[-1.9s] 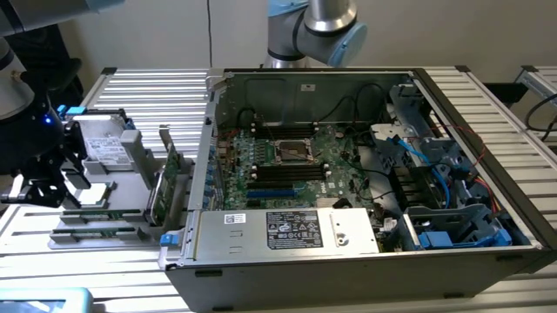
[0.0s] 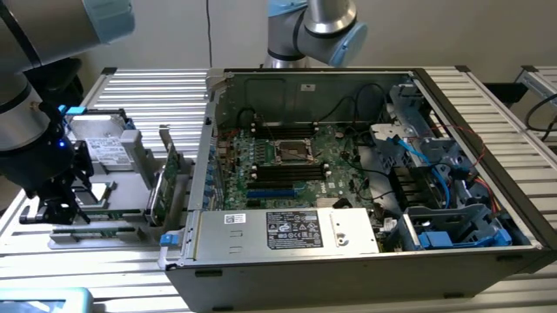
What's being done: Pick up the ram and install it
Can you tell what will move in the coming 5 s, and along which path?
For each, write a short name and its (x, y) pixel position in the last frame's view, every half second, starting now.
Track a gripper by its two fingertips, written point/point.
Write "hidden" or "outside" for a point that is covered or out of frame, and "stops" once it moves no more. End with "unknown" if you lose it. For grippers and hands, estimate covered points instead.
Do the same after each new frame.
gripper: (91, 205)/(83, 224) (95, 208)/(88, 227) (98, 211)/(91, 230) (101, 214)/(94, 232) (103, 216)/(97, 235) (105, 219)/(99, 237) (106, 221)/(100, 239) (108, 222)/(102, 240) (107, 226)/(103, 238) (105, 231)/(105, 232) (100, 225)/(99, 227)

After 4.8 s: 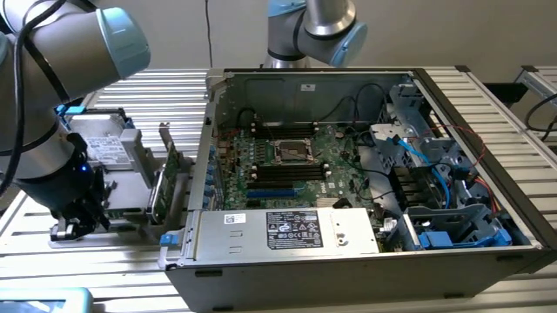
green RAM stick: (94, 229) (86, 221) (79, 214) (71, 208) (64, 201) (57, 192) (50, 185) (49, 179) (60, 173) (70, 167) (86, 164)
gripper: (102, 228)/(102, 229) (96, 222)/(96, 223) (90, 214)/(89, 216) (83, 207)/(82, 208) (76, 198)/(75, 199) (68, 189)/(67, 190) (60, 180)/(59, 182) (59, 174)/(59, 175) (67, 166)/(67, 167) (86, 163)/(85, 164) (105, 161)/(104, 162)

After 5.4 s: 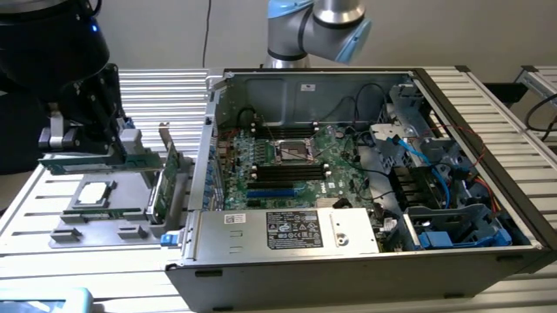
green RAM stick: (101, 163) (120, 161) (139, 160) (158, 159) (177, 157) (197, 156) (214, 154) (236, 151) (254, 147) (270, 143) (281, 138)
gripper: (120, 160)/(120, 161) (139, 157)/(139, 159) (159, 156)/(158, 158) (178, 154)/(178, 156) (197, 153)/(197, 154) (217, 152)/(217, 153) (236, 150)/(236, 152) (255, 148)/(255, 149) (272, 144)/(272, 146) (286, 139)/(286, 141) (297, 135)/(297, 136)

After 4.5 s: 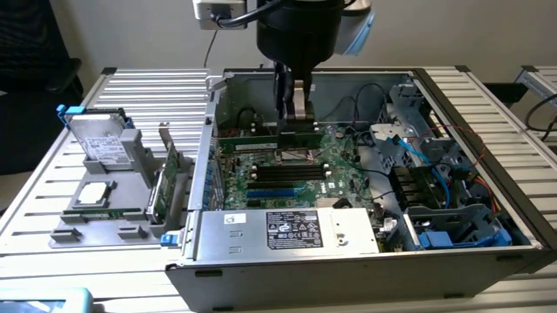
green RAM stick: (270, 143) (281, 138) (292, 133) (294, 130) (296, 127) (295, 124) (294, 118) (294, 115) stops
gripper: (286, 139)/(286, 141) (297, 135)/(297, 136) (305, 130)/(305, 131) (308, 125)/(309, 127) (309, 124)/(309, 125) (307, 120)/(308, 121) (306, 114)/(306, 115) (306, 111)/(307, 112) stops

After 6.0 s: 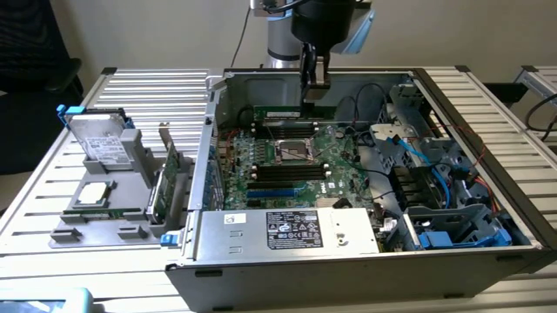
green RAM stick: (295, 113) (295, 116) (294, 119) (294, 122) (293, 126) (292, 130) (292, 134) (292, 138) (292, 142) (292, 145) (292, 146)
gripper: (306, 110)/(306, 111) (305, 113)/(306, 114) (305, 117)/(305, 118) (304, 121)/(304, 121) (304, 125)/(304, 126) (303, 129)/(303, 130) (303, 132)/(303, 133) (302, 136)/(302, 137) (302, 140)/(302, 141) (301, 144)/(302, 145) (301, 145)/(301, 146)

